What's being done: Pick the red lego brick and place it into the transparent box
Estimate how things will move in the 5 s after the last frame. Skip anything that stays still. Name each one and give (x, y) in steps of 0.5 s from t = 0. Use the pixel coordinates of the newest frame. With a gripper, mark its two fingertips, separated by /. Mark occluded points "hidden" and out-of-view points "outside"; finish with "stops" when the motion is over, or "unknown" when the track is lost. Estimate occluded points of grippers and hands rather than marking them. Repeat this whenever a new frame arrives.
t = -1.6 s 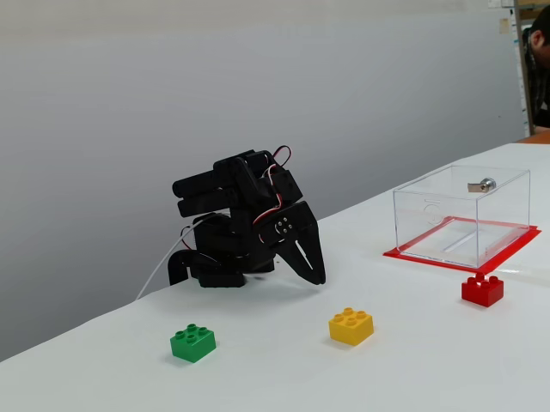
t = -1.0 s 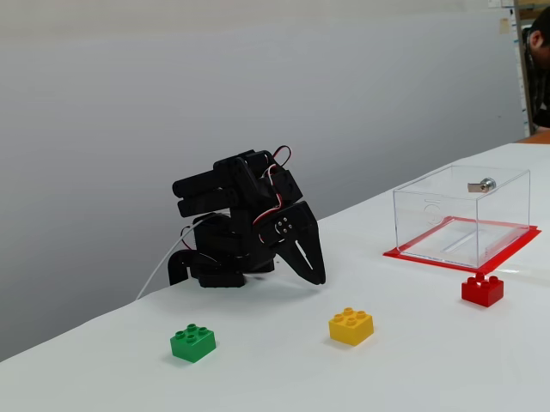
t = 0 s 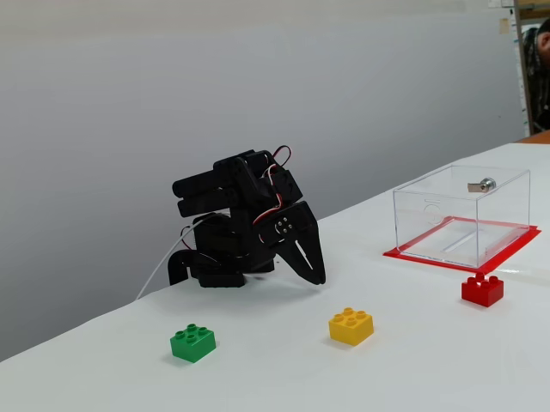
gripper: (319, 284)/(319, 284) (319, 284)/(319, 284) (319, 284)/(319, 284) (335, 263)/(335, 263) (353, 238)/(353, 238) (380, 231)/(380, 231) (414, 231)/(414, 231) (445, 236)/(445, 236) (460, 247)/(459, 248) (460, 261)/(452, 276) (470, 262)/(459, 285)

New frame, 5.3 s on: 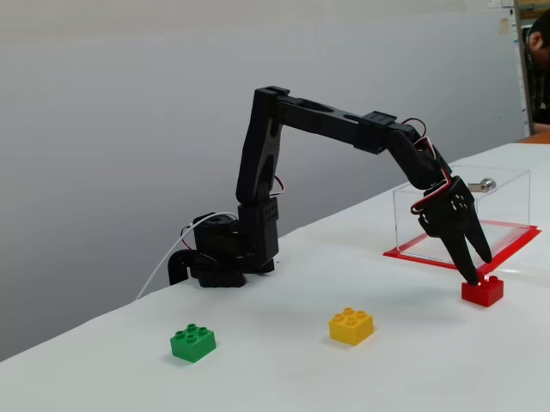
red lego brick: (482, 290) (482, 290) (482, 290) (482, 290) (482, 290) (482, 290) (482, 290) (484, 289) (486, 286) (487, 276) (488, 225)
gripper: (478, 267)/(468, 289) (484, 267)/(477, 290) (478, 270)/(470, 292) (477, 276)/(467, 298) (473, 283)/(463, 305) (479, 281)/(470, 304) (483, 288)/(474, 311) (485, 287)/(476, 310) (484, 288)/(479, 301) (483, 289)/(479, 299) (489, 233)/(487, 243)

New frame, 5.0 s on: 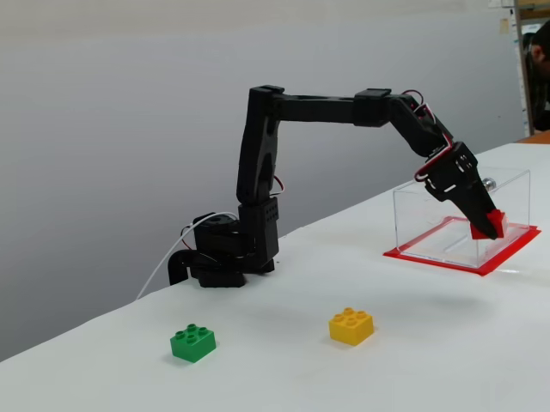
red lego brick: (488, 225) (467, 143) (466, 129) (464, 132) (468, 146) (468, 165) (472, 222) (487, 231) stops
gripper: (489, 233)/(487, 243) (473, 160)/(472, 166) (466, 142)/(472, 145) (450, 143)/(459, 146) (454, 157)/(464, 159) (449, 161)/(460, 163) (446, 167)/(468, 172) (445, 168)/(463, 172) (436, 150)/(436, 150) (421, 116)/(421, 116) (383, 132)/(383, 132)

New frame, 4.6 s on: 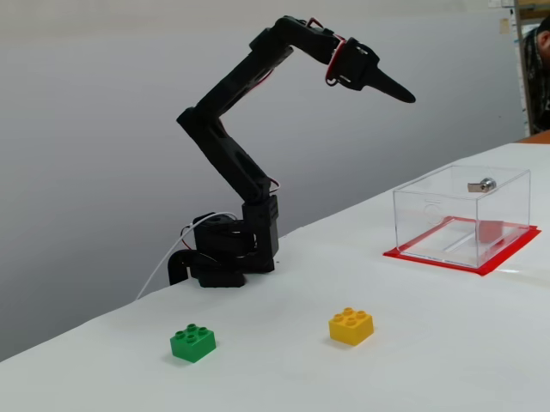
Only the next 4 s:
gripper: (414, 115)/(414, 115) (375, 138)/(375, 138) (348, 182)/(348, 182) (343, 231)/(343, 231) (337, 280)/(337, 280) (323, 285)/(323, 285) (316, 285)/(316, 285) stops

